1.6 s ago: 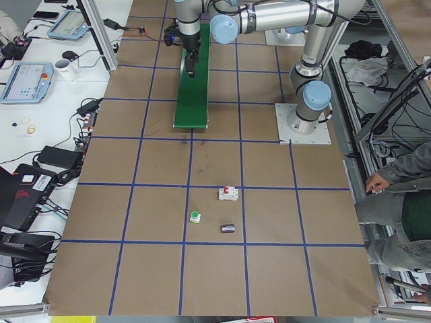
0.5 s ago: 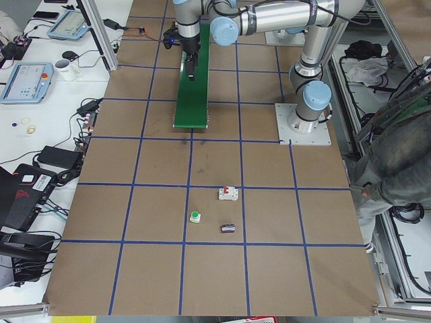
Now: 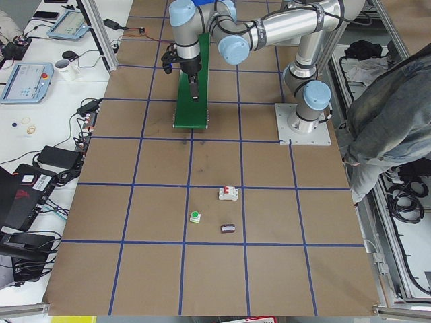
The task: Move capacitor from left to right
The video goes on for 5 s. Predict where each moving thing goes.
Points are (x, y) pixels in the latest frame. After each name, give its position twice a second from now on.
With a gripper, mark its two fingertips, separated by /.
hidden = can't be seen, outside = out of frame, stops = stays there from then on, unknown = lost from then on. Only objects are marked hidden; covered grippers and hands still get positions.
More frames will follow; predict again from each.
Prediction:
robot's left gripper: (196, 98)/(195, 83) (206, 127)/(201, 111) (219, 167)/(217, 148) (225, 198)/(226, 177) (223, 223)/(224, 201) (217, 224)/(218, 203) (218, 230)/(219, 209) (221, 233)/(221, 212) (226, 230)/(225, 211) (230, 233)/(230, 214) (234, 236)/(233, 217)

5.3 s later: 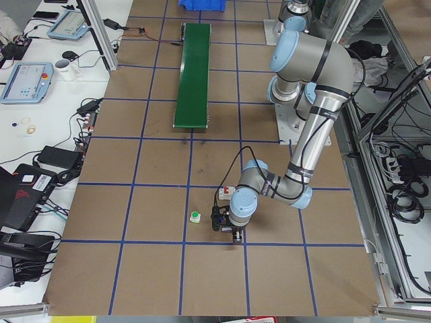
dark cylindrical capacitor: (228, 228) (228, 228) (228, 228) (228, 228) (228, 228) (228, 228) (228, 228) (228, 228) (228, 228) (227, 228) (216, 196)
robot's left gripper: (236, 237)/(235, 219) (236, 237)/(235, 220) (235, 237)/(234, 221) (234, 236)/(233, 220) (233, 237)/(232, 221) (231, 237)/(230, 221) (227, 236)/(225, 221) (226, 234)/(224, 220) (226, 231)/(225, 223) (225, 231)/(224, 223) (218, 202)/(217, 194)

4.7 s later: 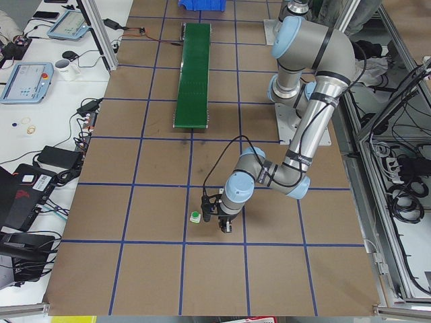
dark cylindrical capacitor: (226, 227) (212, 182) (198, 137) (195, 120) (195, 109) (194, 102) (191, 102) (189, 102) stops
robot's left gripper: (223, 227)/(222, 219) (216, 190)/(215, 182) (199, 150)/(197, 143) (191, 115)/(190, 110) (193, 107)/(192, 103) (189, 108)/(188, 103) (186, 107)/(186, 102) (186, 107)/(186, 102) (186, 108)/(187, 103) (186, 109)/(186, 101) (190, 102)/(191, 89)

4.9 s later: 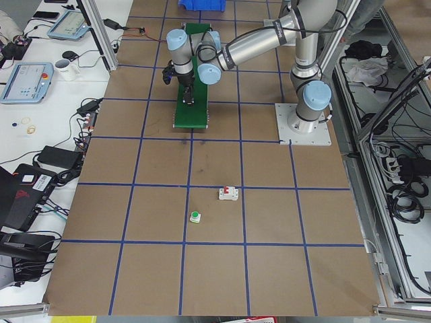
dark cylindrical capacitor: (189, 101) (189, 95) (189, 88) (190, 82) (190, 76) (191, 70) (191, 66) (191, 61) (191, 57) (192, 53) (193, 49)
robot's left gripper: (191, 104)/(192, 91) (183, 93)/(185, 79) (185, 85)/(186, 72) (189, 76)/(189, 62) (199, 73)/(200, 58) stops
robot's right gripper: outside outside outside outside (202, 7)/outside (198, 18)/(199, 11) (197, 22)/(198, 16) (197, 25)/(198, 19) (197, 26)/(198, 21) (198, 28)/(200, 22) (197, 30)/(199, 25)

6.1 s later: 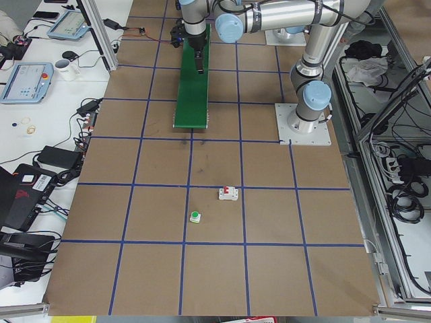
robot's right gripper: (193, 35)/(195, 29) (194, 38)/(195, 33) (193, 33)/(194, 31) (192, 11)/(193, 8) outside outside outside outside outside outside outside

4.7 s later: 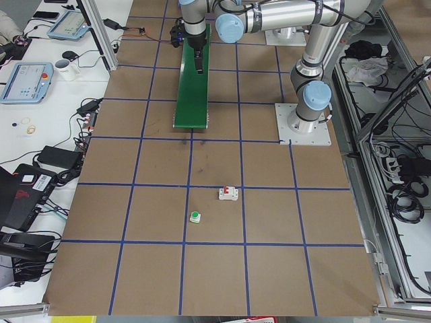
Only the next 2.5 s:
robot's left gripper: (201, 73)/(201, 58) (201, 73)/(201, 58) (201, 73)/(201, 58) (201, 74)/(201, 59) (204, 68)/(205, 53) (210, 65)/(210, 51)

